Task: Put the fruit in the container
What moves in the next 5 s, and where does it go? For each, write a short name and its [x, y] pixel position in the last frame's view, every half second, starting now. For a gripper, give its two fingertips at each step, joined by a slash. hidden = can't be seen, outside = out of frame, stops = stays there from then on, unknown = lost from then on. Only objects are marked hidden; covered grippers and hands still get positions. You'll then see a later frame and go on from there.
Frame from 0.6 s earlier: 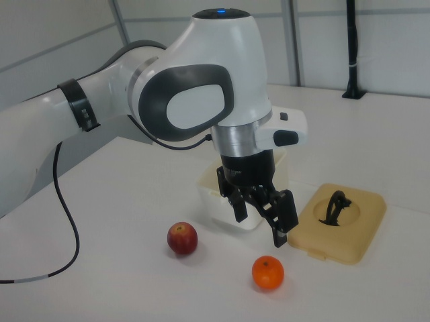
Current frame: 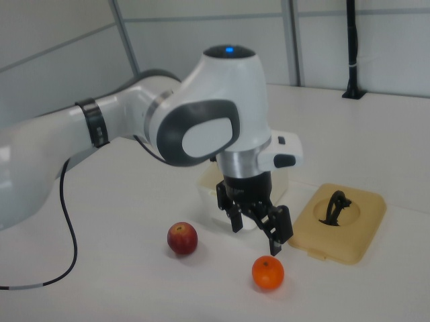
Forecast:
orange: [268, 272] [268, 272] [268, 272] [267, 272] [268, 245] [261, 215] [247, 189] [240, 182] [242, 198] [243, 203] [243, 203]
gripper: [276, 250]/[240, 229] [282, 269]/[251, 252] [277, 272]/[252, 257] [277, 276]/[256, 263] [277, 255]/[259, 242] [272, 208]/[258, 190] [245, 186]/[237, 167] [237, 179]/[228, 158] [220, 189]/[204, 175] [195, 222]/[176, 212] [184, 235]/[165, 227]

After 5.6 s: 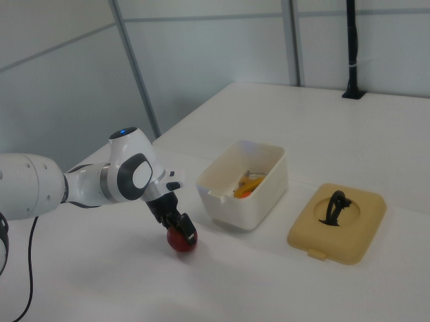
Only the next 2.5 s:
red apple: [182, 237] [197, 219] [212, 201] [227, 183] [223, 192] [220, 199]
gripper: [192, 243]/[175, 234] [197, 198]/[182, 187] [223, 178]/[211, 160] [233, 186]/[224, 165] [218, 192]/[199, 179] [220, 204]/[190, 194]

